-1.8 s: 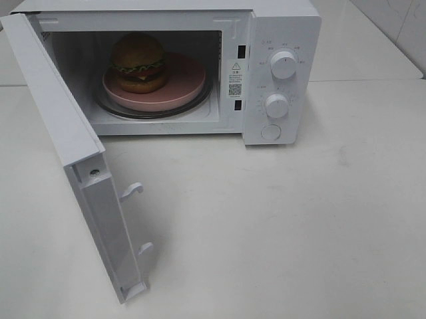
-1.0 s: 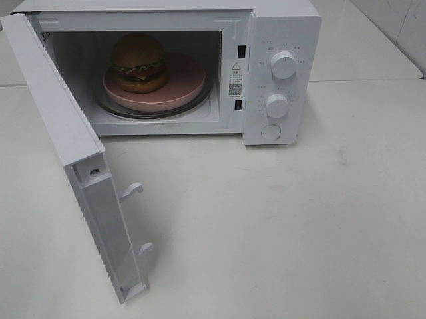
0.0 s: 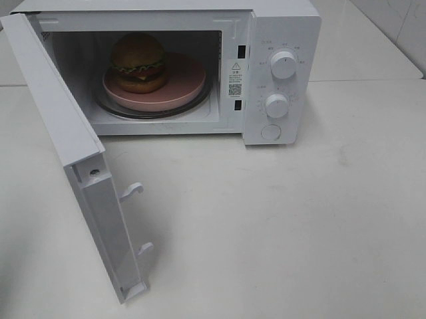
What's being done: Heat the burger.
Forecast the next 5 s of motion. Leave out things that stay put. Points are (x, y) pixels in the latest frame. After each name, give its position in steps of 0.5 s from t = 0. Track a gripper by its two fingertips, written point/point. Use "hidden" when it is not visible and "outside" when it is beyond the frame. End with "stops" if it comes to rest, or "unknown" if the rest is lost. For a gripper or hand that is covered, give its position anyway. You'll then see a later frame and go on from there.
white microwave door: (72, 148) (72, 148) (72, 148) (72, 148) (87, 137) (105, 124) (124, 112) (137, 90) (140, 86) stops
left gripper: outside outside outside outside outside outside (117, 109)/(111, 105) (155, 79)/(148, 76) (188, 67)/(181, 66) (204, 84)/(185, 83) (216, 108)/(182, 106)

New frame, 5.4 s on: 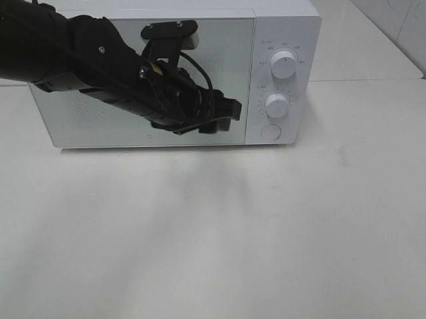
left gripper: (225, 128)/(180, 125) (191, 188)/(126, 175) (95, 176)/(44, 168) (29, 143)/(0, 136) outside outside outside outside outside outside outside

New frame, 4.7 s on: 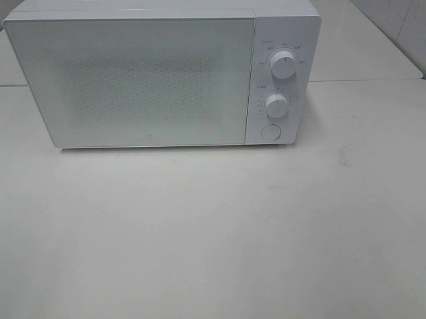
right gripper: outside outside outside outside (379, 31)/(421, 25) (368, 61)/(416, 69) (330, 89)/(379, 97) (306, 108)/(354, 113) (282, 107)/(327, 111) (259, 97)/(303, 100) (254, 100)/(301, 102)

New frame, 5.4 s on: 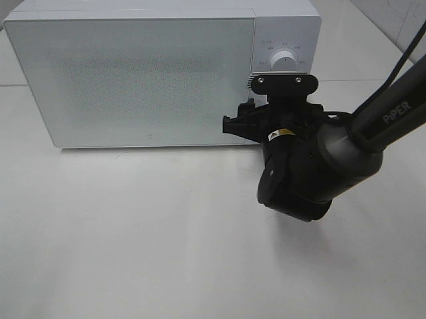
right gripper: (251, 102)/(299, 104) (250, 104)/(298, 106) (253, 104)/(296, 106) (264, 105)/(289, 106) (265, 105)/(288, 106) (265, 104)/(288, 107) (265, 102)/(288, 109) (268, 98)/(285, 113) (274, 95)/(280, 116) (279, 95)/(275, 116) (283, 96)/(271, 114)

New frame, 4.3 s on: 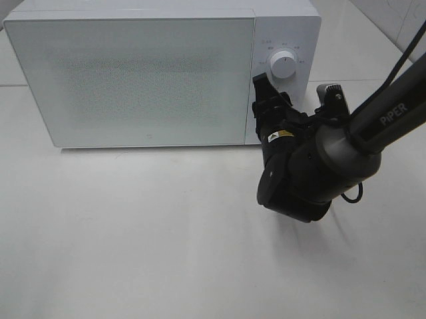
right gripper: (278, 94)/(276, 116) (281, 96)/(273, 115) (285, 97)/(269, 114) (285, 97)/(269, 114) (286, 96)/(269, 114) (286, 96)/(276, 118) (282, 101)/(290, 125) (250, 118)/(256, 136) (250, 175)/(263, 163) outside outside

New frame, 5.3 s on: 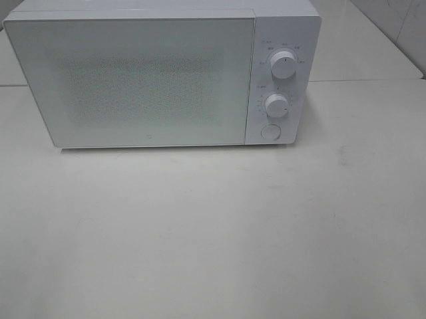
right gripper: outside outside outside outside outside outside outside outside (388, 76)/(420, 80) (351, 105)/(395, 110) (316, 132)/(373, 138)

